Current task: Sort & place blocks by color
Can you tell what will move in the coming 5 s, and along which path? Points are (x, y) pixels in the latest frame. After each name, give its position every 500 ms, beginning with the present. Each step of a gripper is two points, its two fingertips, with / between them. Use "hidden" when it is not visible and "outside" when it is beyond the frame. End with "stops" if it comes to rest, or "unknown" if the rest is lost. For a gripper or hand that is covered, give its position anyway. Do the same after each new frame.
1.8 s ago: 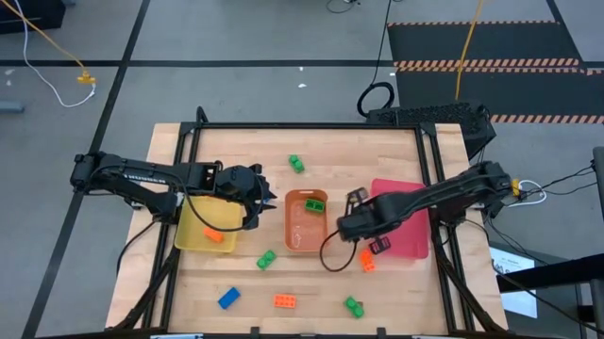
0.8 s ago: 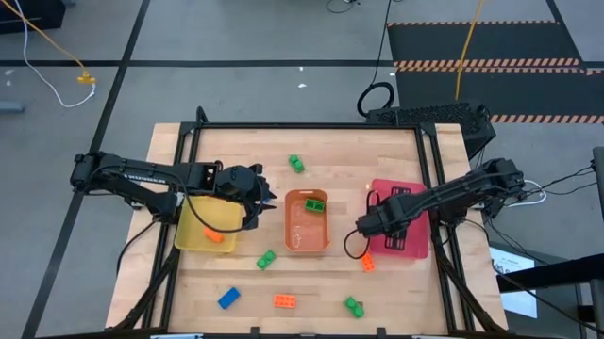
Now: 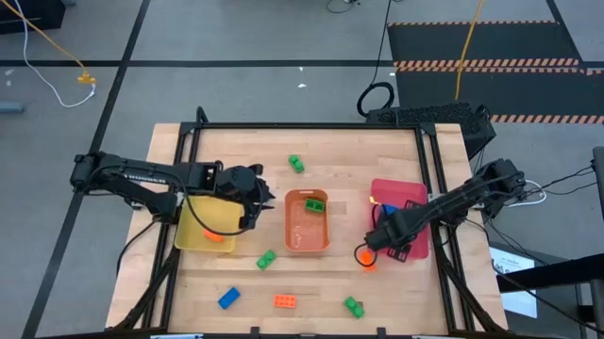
robot's left gripper: (276, 198)/(275, 207) (279, 191)/(278, 200) (279, 191)/(278, 200) (281, 188)/(280, 197) (276, 168)/(278, 176) (282, 140)/(284, 149) (283, 147)/(281, 163) (295, 146)/(288, 162) (295, 153)/(287, 167) stops
robot's right gripper: (405, 239)/(410, 224) (422, 233)/(430, 218) (429, 230)/(437, 215) (379, 237)/(387, 222) (352, 213)/(360, 198) (338, 193)/(346, 179) (341, 174)/(350, 159) (361, 161)/(371, 147) stops

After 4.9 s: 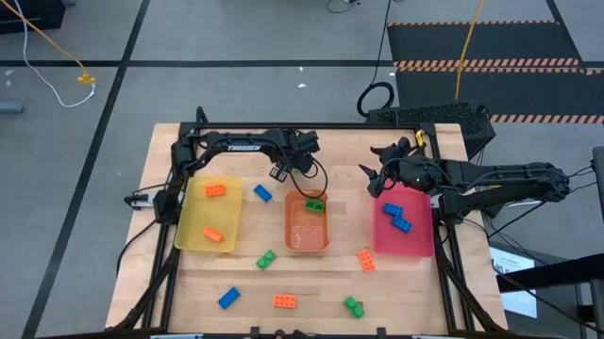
green hollow block: (315, 205) (315, 205) (315, 205) (315, 205) (313, 204) (305, 199) stops
robot's left gripper: (294, 154)/(289, 163) (278, 164)/(273, 172) (279, 159)/(276, 168) (280, 164)/(278, 179) (287, 167)/(285, 184) (283, 168)/(282, 175) (280, 161)/(279, 170) (281, 159)/(281, 160) (284, 157)/(283, 171) (279, 162)/(277, 174) (276, 166)/(276, 167)

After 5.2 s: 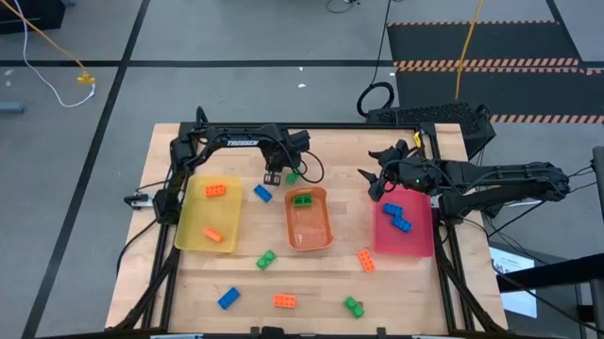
green block: (293, 175) (293, 175) (293, 175) (293, 175) (293, 175) (293, 175) (293, 175) (292, 176) (287, 178) (280, 173) (274, 168)
robot's left gripper: (274, 164)/(274, 166) (264, 170)/(262, 180) (265, 172)/(259, 185) (269, 170)/(264, 183) (283, 150)/(282, 165) (298, 149)/(306, 160) (297, 150)/(306, 160) (292, 158)/(300, 168) (285, 165)/(292, 177) (271, 155)/(278, 167) (272, 160)/(278, 172)

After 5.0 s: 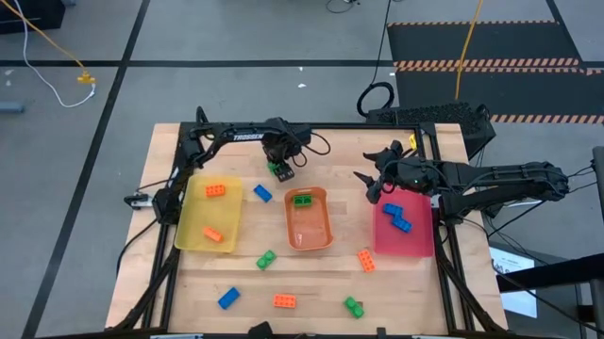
green block: (274, 168) (274, 168) (276, 164) (286, 172) (301, 202) (304, 207) (308, 209) stops
robot's left gripper: (272, 160)/(278, 172) (274, 163)/(277, 171) (272, 163)/(275, 170) (292, 160)/(294, 168) (304, 195)/(305, 204) (307, 198)/(307, 214) (286, 187)/(286, 206) (269, 180)/(269, 198) (277, 179)/(277, 197) (280, 174)/(281, 192) (279, 150)/(284, 169)

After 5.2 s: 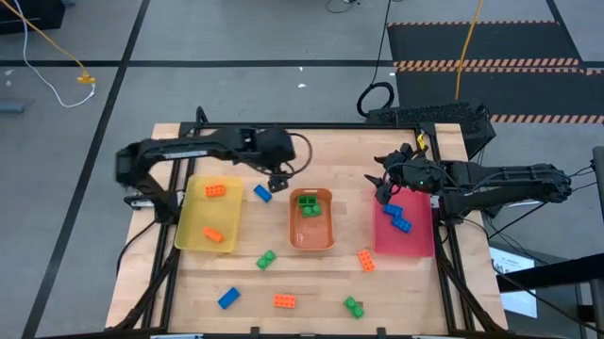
blue block: (262, 193) (262, 193) (262, 193) (262, 193) (268, 193) (274, 182) (297, 180) (308, 193) (312, 209) (313, 213) (313, 215)
robot's left gripper: (283, 155)/(288, 173) (257, 174)/(261, 191) (257, 177)/(258, 194) (260, 185)/(259, 201) (263, 188)/(262, 195) (267, 173)/(267, 181) (296, 171)/(297, 180) (306, 192)/(307, 201) (307, 209)/(307, 218) stops
robot's right gripper: (364, 175)/(373, 160) (357, 173)/(366, 159) (353, 175)/(361, 160) (353, 175)/(361, 159) (353, 175)/(361, 159) (353, 174)/(361, 158) (325, 206)/(325, 187) (313, 211)/(313, 193) (313, 220)/(313, 202) (313, 220)/(313, 203) (313, 220)/(313, 207)

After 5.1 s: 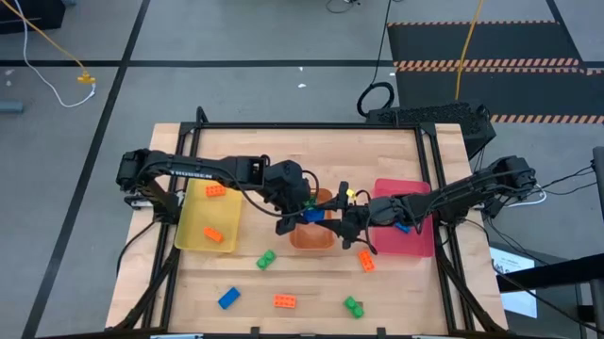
blue block: (313, 215) (312, 216) (318, 205) (352, 191) (378, 191) (386, 201) (393, 209) hidden hidden hidden hidden
robot's left gripper: (308, 214)/(307, 223) (306, 214)/(306, 223) (304, 203)/(304, 216) (280, 178)/(281, 194) (281, 180)/(283, 197) (277, 186)/(279, 202) (266, 202)/(266, 218) (265, 206)/(265, 222) (266, 175)/(270, 191) (270, 165)/(273, 181) (262, 197)/(262, 212)
robot's right gripper: (313, 219)/(313, 207) (314, 217)/(314, 211) (319, 206)/(319, 201) (359, 188)/(360, 183) (387, 195)/(390, 191) (401, 204)/(404, 200) (392, 212)/(401, 198) (359, 229)/(362, 213) (352, 226)/(353, 209) (335, 218)/(338, 198) (334, 228)/(337, 209)

